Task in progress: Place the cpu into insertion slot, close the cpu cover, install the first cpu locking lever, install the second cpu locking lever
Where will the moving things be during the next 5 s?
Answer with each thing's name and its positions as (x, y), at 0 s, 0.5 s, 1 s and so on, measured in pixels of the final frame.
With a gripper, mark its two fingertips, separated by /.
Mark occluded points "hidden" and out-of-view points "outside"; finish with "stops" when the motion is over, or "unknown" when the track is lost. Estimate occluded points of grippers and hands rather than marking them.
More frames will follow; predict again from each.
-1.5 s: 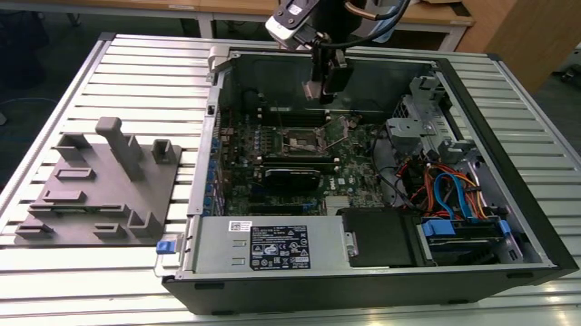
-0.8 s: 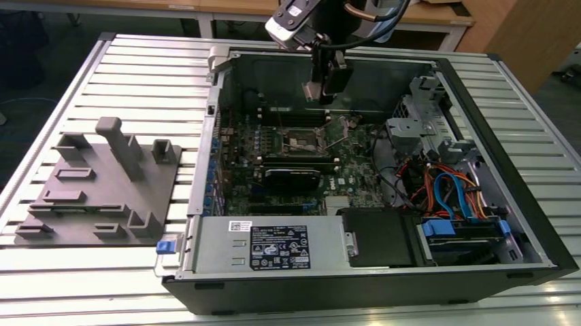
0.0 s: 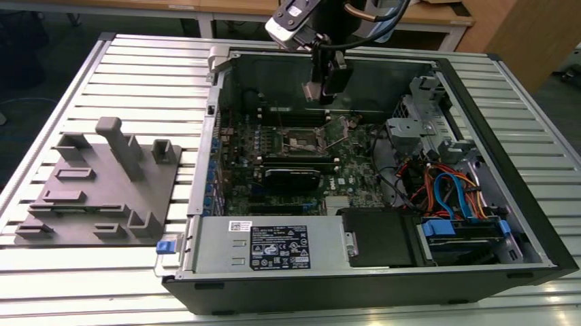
silver CPU chip: (318, 92) (317, 95) (317, 98) (316, 100) (316, 102) (316, 103) (316, 104) stops
gripper: (322, 111)/(316, 92) (322, 111)/(316, 93) (321, 114)/(315, 96) (320, 117)/(314, 99) (319, 119)/(315, 101) stops

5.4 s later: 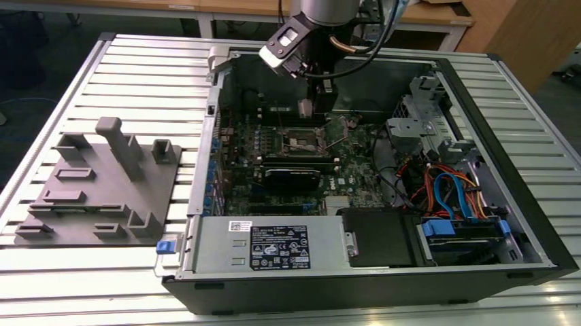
silver CPU chip: (312, 110) (311, 113) (311, 116) (310, 120) (309, 122) (308, 125) (308, 127) (307, 130) (306, 133) stops
gripper: (315, 125)/(311, 108) (314, 128)/(310, 111) (313, 132)/(309, 114) (312, 135)/(309, 118) (312, 138)/(308, 120) (311, 140)/(308, 123) (310, 143)/(307, 126) (307, 146)/(304, 128) (306, 147)/(304, 130) stops

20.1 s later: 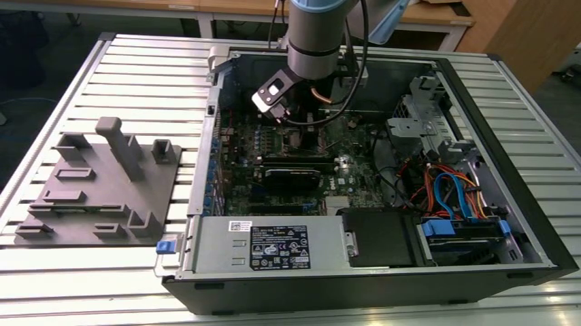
gripper: (303, 154)/(302, 135) (303, 154)/(302, 135) (303, 153)/(302, 133) (304, 152)/(302, 132) (303, 150)/(302, 135) (303, 145)/(302, 138) stops

